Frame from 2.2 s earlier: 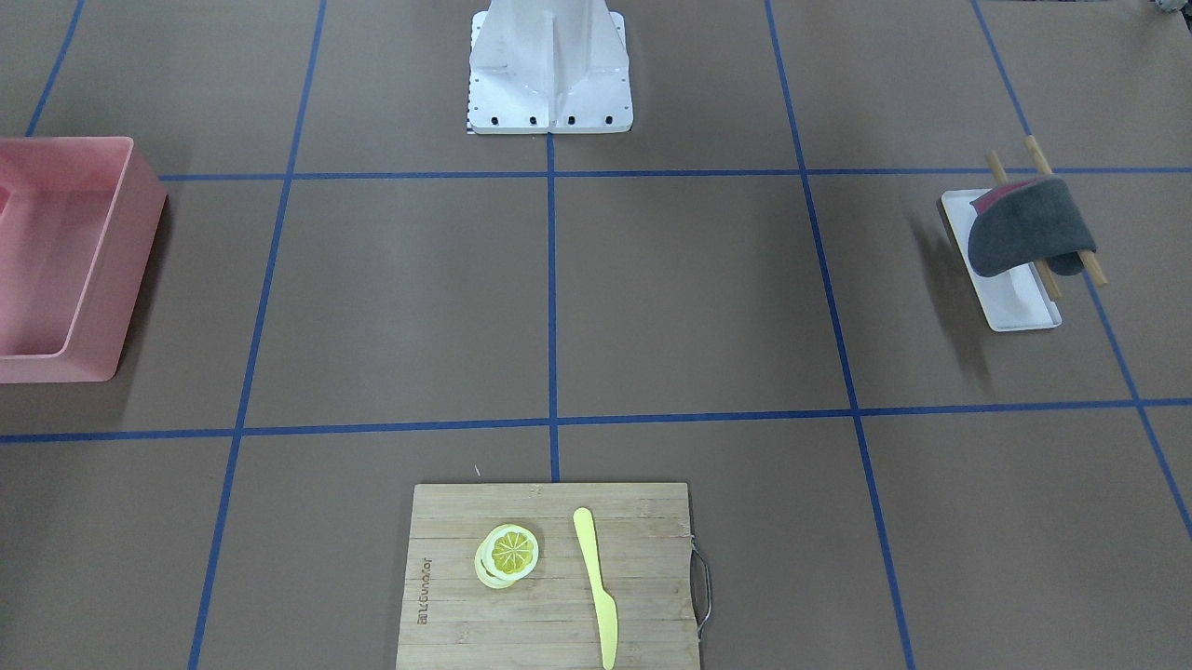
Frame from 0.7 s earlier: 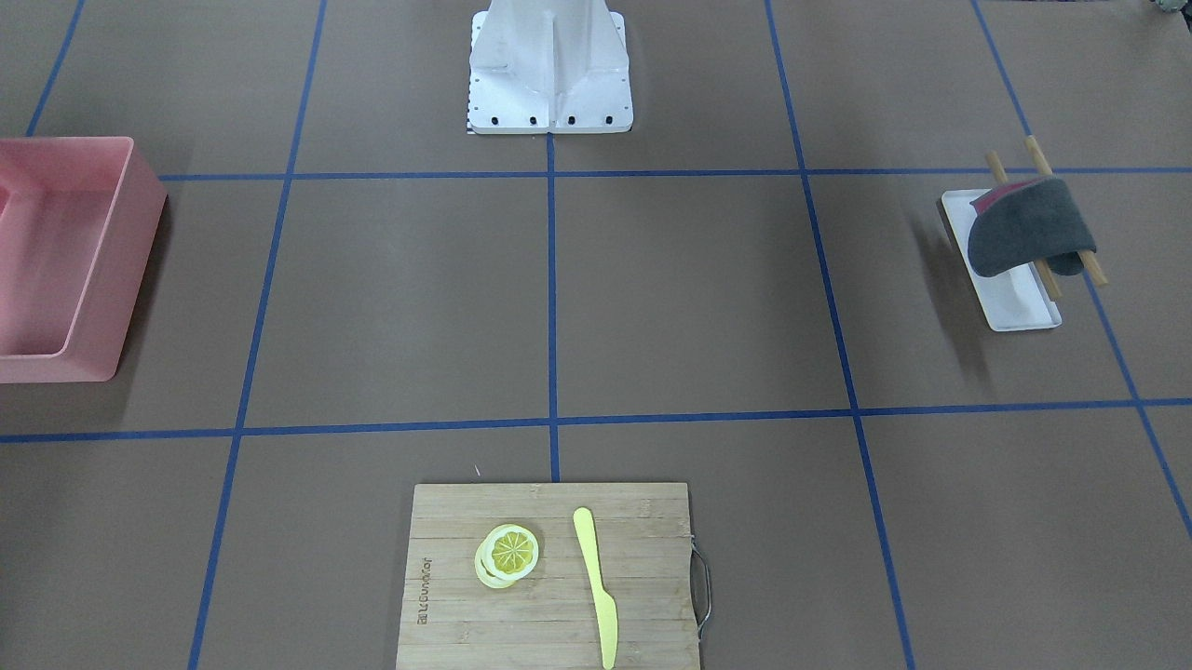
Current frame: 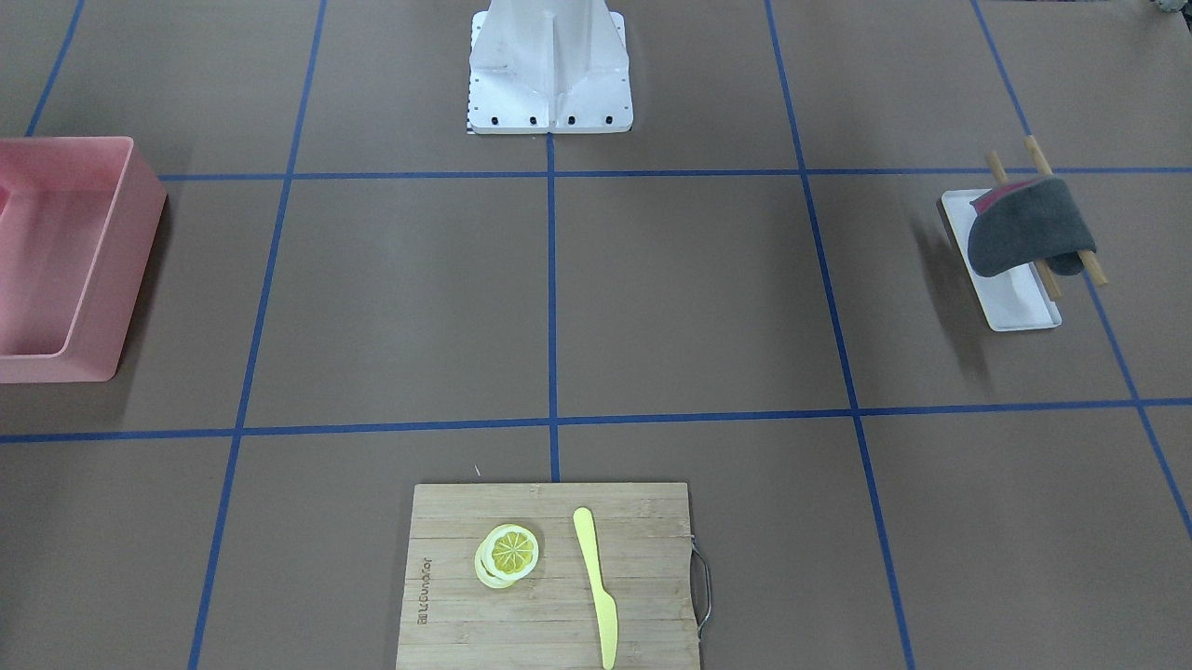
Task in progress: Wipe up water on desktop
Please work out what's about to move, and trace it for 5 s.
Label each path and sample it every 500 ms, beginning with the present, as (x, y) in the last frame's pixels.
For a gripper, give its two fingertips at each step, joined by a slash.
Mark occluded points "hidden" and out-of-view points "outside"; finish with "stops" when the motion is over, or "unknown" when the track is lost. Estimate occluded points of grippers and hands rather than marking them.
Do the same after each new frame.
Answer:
dark grey cloth: (1026, 227) (1026, 227) (1026, 227) (1026, 227) (1026, 227) (1025, 225) (1022, 220) (1018, 216) (1015, 213) (995, 215) (900, 228)
robot's left gripper: outside outside outside outside (1165, 238)/(1116, 242) (1104, 235)/(1066, 240) (1072, 225)/(1062, 226) (1071, 212)/(1060, 213) (1078, 209)/(1056, 211) (1067, 205)/(1066, 205) (1056, 172)/(1055, 172)

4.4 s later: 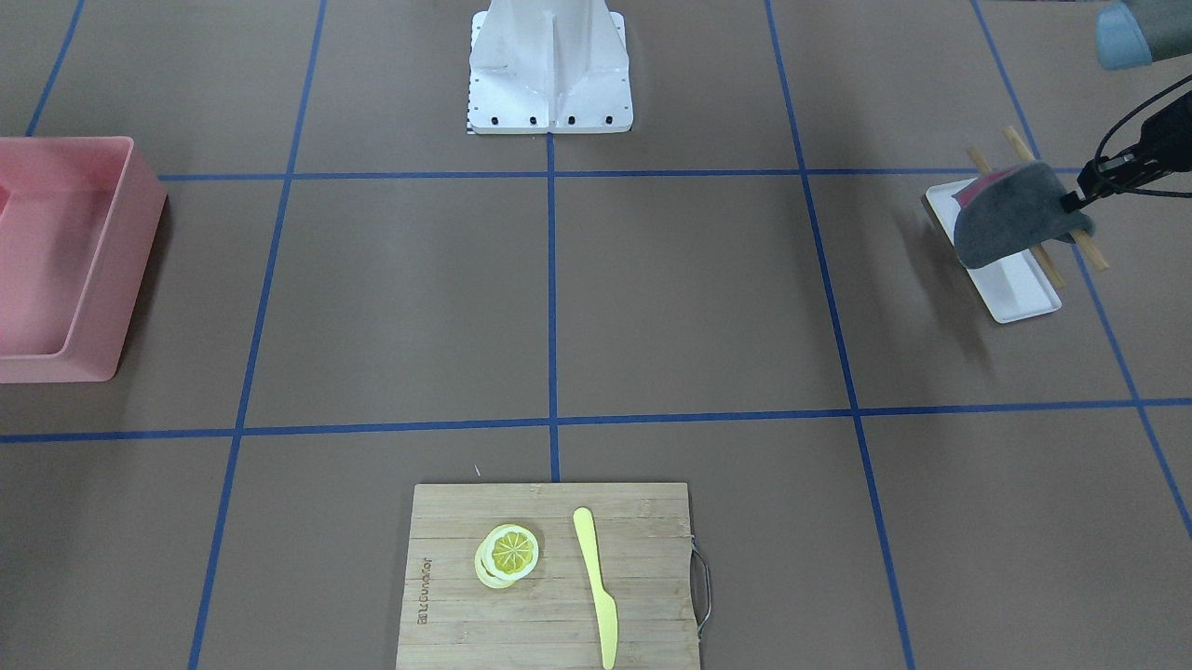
dark grey cloth: (1015, 212) (921, 225) (826, 238) (732, 251) (630, 253) (586, 226) (563, 203) (553, 191) (555, 187) (543, 193) (474, 231)
robot's left gripper: (1068, 207)/(1066, 208) (1058, 177)/(1057, 177) (1007, 187)/(1007, 187) (774, 229)/(773, 230) (645, 236)/(644, 236) (600, 208)/(599, 208) (571, 177)/(570, 178) (564, 162)/(563, 163) (572, 160)/(565, 162) (684, 160)/(635, 171) (854, 200)/(821, 209)
robot's right gripper: outside outside (125, 279)/(48, 304) (373, 237)/(300, 264) (522, 168)/(452, 204) (563, 152)/(492, 189) (578, 154)/(507, 189) (588, 165)/(539, 193) (573, 179)/(569, 181) (560, 189)/(557, 190) (483, 221)/(480, 221)

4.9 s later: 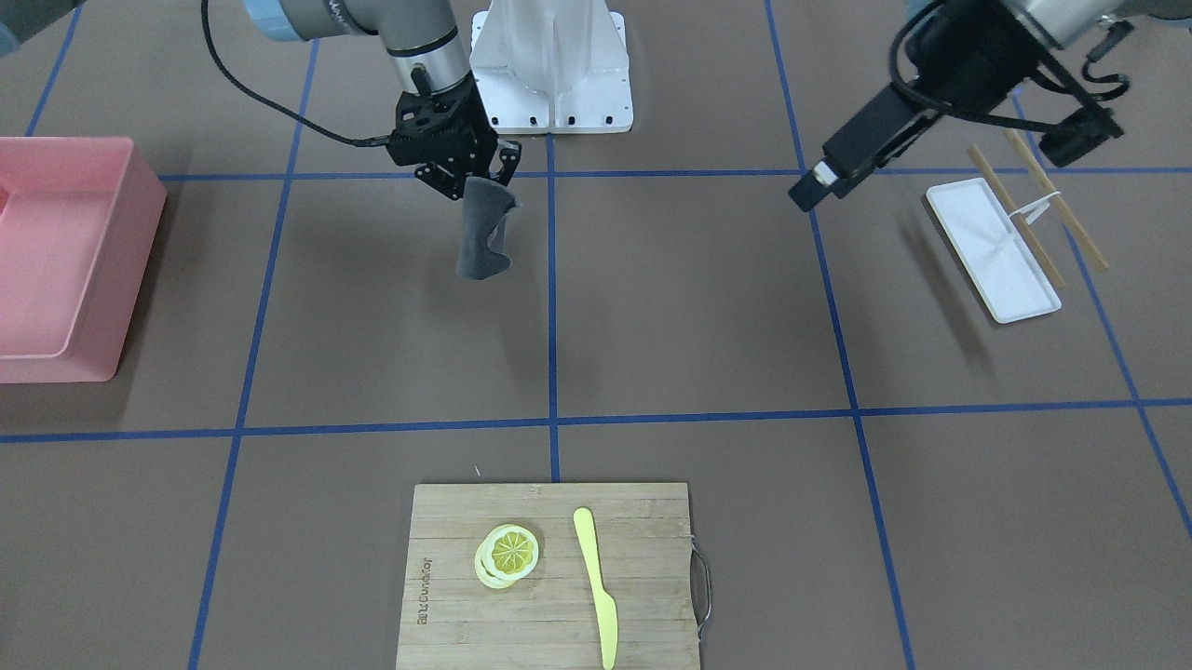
dark grey cloth: (486, 229) (386, 250) (299, 270) (365, 276) (431, 282) (452, 279) (444, 269) (440, 266) (408, 266) (301, 263) (157, 249)
robot's left gripper: (828, 194)/(794, 204) (1004, 264)/(973, 276) (1082, 293)/(1051, 306) (1092, 300)/(1060, 313) (1094, 306)/(1061, 319) (1100, 312)/(1064, 324) (1100, 312)/(1064, 324) (1102, 316)/(1067, 328) (1105, 321)/(1069, 333) stops
robot's right gripper: (497, 217)/(493, 218) (352, 235)/(349, 234) (319, 241)/(316, 241) (504, 243)/(501, 243) (532, 248)/(529, 247) (365, 261)/(362, 261) (399, 247)/(396, 247) (513, 228)/(510, 228) (408, 239)/(406, 239) (340, 233)/(337, 232) (222, 207)/(219, 207)

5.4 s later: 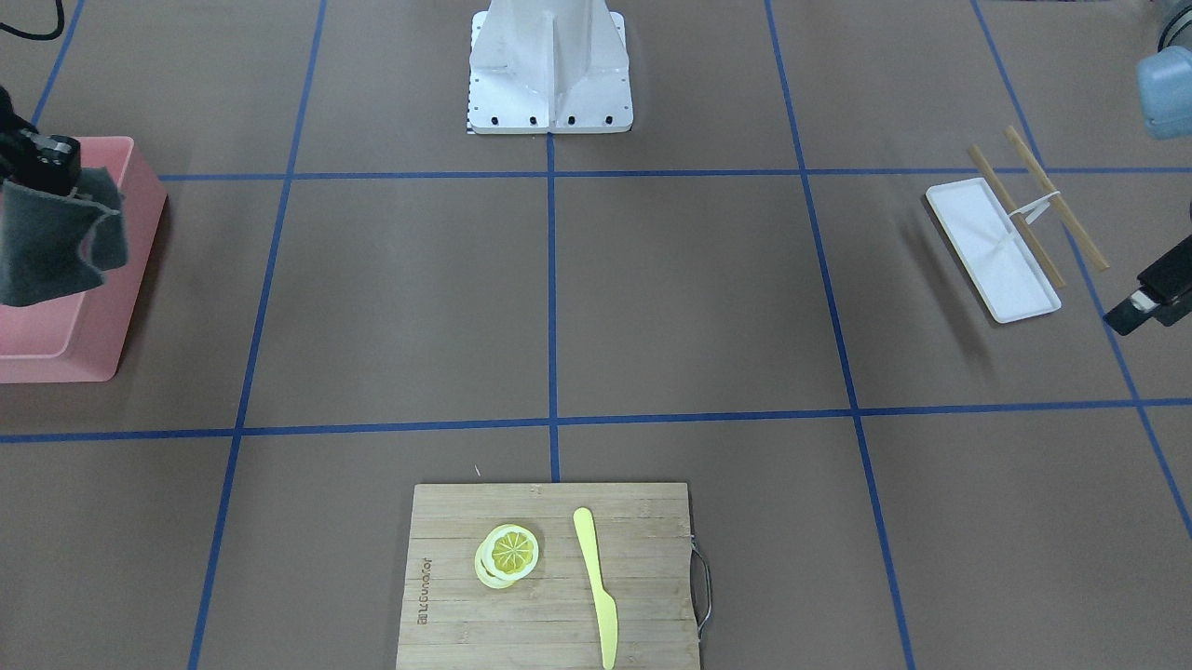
dark grey cloth: (56, 238) hidden hidden (37, 300) stops
robot's left gripper: (1153, 322)/(1111, 329) outside outside outside outside outside outside outside/(1188, 235) outside/(1164, 228) outside/(1134, 218) (1183, 225)/(1125, 213)
robot's right gripper: (89, 212)/(85, 212) outside outside outside outside outside outside (16, 244)/outside (33, 260)/outside (36, 260)/outside (38, 254)/outside

